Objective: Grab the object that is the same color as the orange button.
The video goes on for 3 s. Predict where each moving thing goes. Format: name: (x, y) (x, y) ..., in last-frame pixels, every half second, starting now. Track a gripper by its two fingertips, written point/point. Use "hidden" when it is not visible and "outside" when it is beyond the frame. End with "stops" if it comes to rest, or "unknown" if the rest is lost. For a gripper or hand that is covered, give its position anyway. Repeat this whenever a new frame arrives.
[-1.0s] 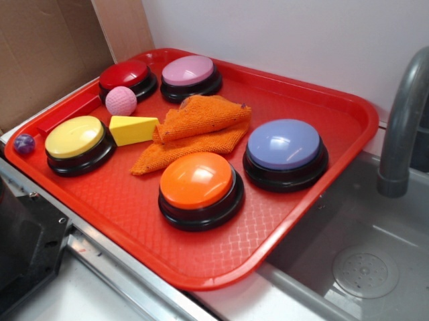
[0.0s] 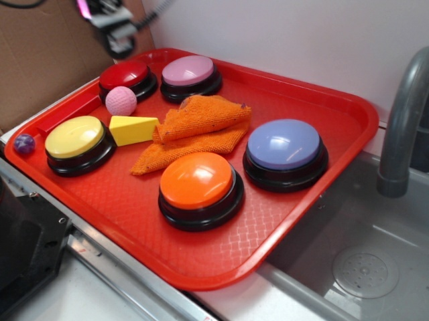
orange cloth: (194, 134) (194, 134) (194, 134) (193, 135) (191, 134) (189, 120) (189, 94)
robot's right gripper: (102, 22)/(125, 47) (178, 66)/(198, 98) (187, 98)/(210, 126) (192, 118)/(212, 138) (191, 119)/(203, 130) (184, 95)/(193, 102) (179, 22)/(190, 25)

